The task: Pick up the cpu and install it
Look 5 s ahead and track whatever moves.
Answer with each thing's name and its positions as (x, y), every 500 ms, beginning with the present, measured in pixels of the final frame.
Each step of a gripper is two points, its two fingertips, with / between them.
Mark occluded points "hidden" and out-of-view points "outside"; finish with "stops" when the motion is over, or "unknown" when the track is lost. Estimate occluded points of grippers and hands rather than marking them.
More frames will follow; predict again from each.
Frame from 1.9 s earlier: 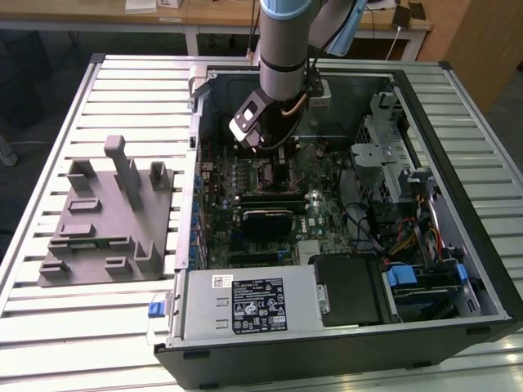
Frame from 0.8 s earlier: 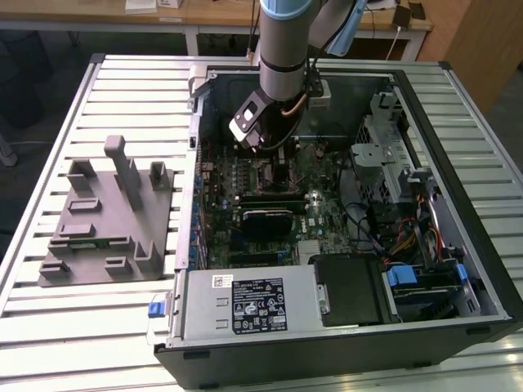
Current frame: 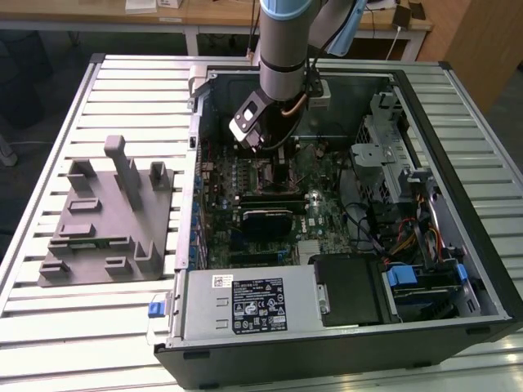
black robot gripper: (277, 165)/(277, 187) (277, 164)/(277, 187) (277, 163)/(277, 187) (277, 162)/(277, 186) (277, 160)/(277, 184) (277, 156)/(277, 180) (278, 151)/(278, 175) (279, 145)/(279, 169) (279, 143)/(279, 167) (279, 145)/(279, 164) (279, 148)/(279, 160)

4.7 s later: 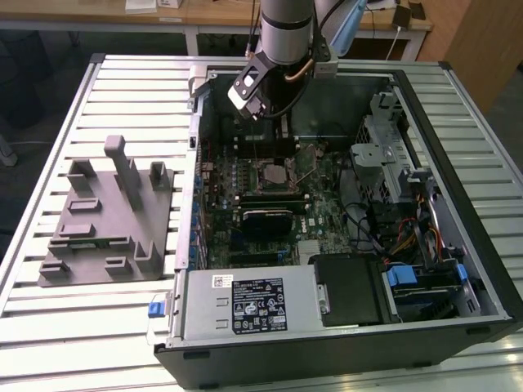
black robot gripper: (279, 146)/(279, 163) (279, 150)/(279, 158) (279, 152)/(279, 156) (279, 153)/(279, 155) (279, 151)/(279, 154) (279, 149)/(279, 152) (279, 147)/(279, 150) (279, 145)/(279, 147) (279, 142)/(279, 145) (279, 142)/(279, 145) (285, 142)/(285, 145)

